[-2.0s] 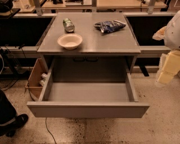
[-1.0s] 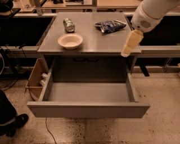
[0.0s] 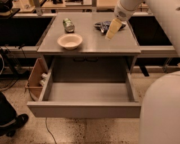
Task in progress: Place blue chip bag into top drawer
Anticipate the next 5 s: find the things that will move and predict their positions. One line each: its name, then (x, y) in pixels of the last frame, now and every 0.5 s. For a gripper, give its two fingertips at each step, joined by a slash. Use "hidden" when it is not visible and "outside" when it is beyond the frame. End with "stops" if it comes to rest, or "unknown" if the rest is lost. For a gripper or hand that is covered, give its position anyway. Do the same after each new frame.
blue chip bag: (110, 26) (110, 26) (110, 26) (110, 26) (110, 26) (110, 26) (110, 27) (109, 26) (107, 27) (106, 29) (104, 30)
robot gripper with yellow fingers: (108, 39)/(110, 33) (102, 35)/(106, 29) (97, 31)/(101, 26) (92, 28)/(98, 23) (89, 29)/(97, 22) (90, 31)/(99, 23) (94, 33)/(100, 24) (98, 28)/(101, 24) (100, 26)/(102, 24) (102, 25)/(103, 23) (103, 24)/(104, 22)

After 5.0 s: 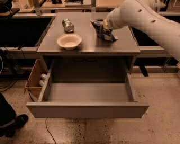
blue chip bag: (104, 30) (106, 35) (104, 40) (105, 51) (105, 65) (100, 71) (93, 76) (91, 76) (90, 76) stops
robot gripper with yellow fingers: (103, 24)/(104, 22) (105, 28)/(107, 26) (104, 32)/(106, 30) (106, 41)/(107, 39) (105, 57)/(107, 54) (100, 65)/(102, 63) (93, 71)/(94, 68) (90, 74)/(92, 71) (87, 77)/(89, 74) (83, 83)/(90, 73) (87, 88)/(101, 72)

